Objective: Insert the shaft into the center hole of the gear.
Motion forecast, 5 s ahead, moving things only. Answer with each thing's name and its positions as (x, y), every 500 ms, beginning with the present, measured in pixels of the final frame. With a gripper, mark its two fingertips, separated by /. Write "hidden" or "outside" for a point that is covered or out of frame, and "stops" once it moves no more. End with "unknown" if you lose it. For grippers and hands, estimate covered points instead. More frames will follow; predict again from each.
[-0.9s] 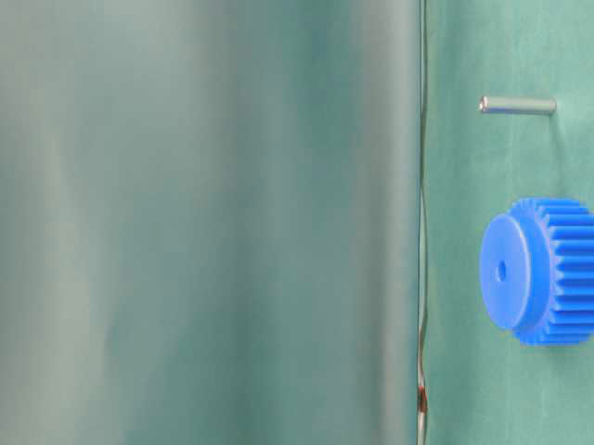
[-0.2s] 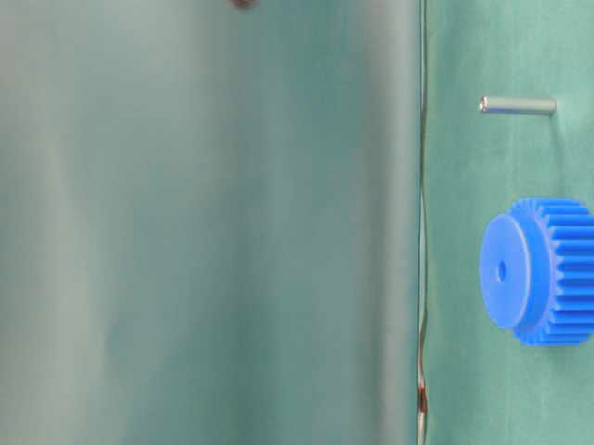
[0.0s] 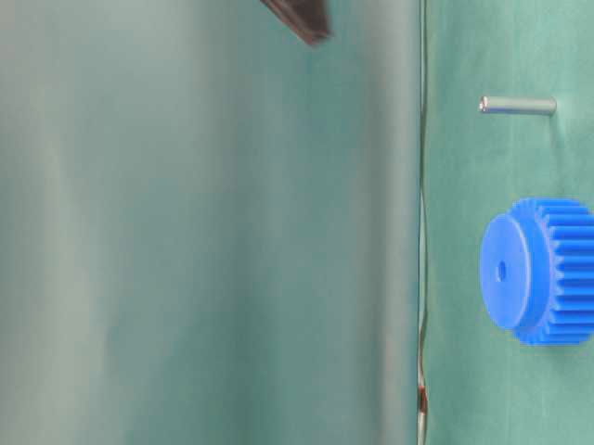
metal shaft: (518, 106) (518, 106) (518, 106) (520, 106) (479, 111) (415, 130) (409, 220) (414, 272) (428, 273) (442, 273) (457, 273)
robot's right gripper: (311, 24)/(308, 32) (447, 87)/(427, 78) (488, 100)/(465, 89) (484, 94)/(479, 92) (438, 99)/(434, 97) (390, 107)/(387, 105) (384, 199)/(381, 196) (388, 258)/(385, 253) (444, 255)/(439, 250) (450, 260)/(445, 255) (431, 262)/(427, 257)

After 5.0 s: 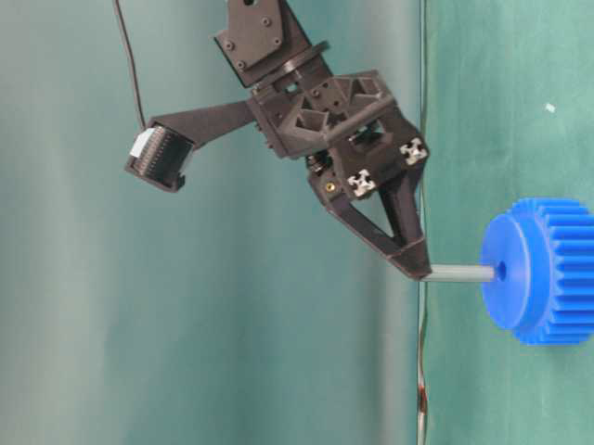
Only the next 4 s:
metal shaft: (457, 273) (451, 273) (478, 274) (506, 275) (522, 276) stops
robot's right gripper: (431, 262)/(427, 257) (426, 262)/(421, 256) (462, 257)/(456, 252) (498, 263)/(491, 257) (504, 265)/(497, 260) (507, 265)/(500, 259) (504, 283)/(471, 251) (304, 276)/(301, 252) (221, 148)/(231, 145)

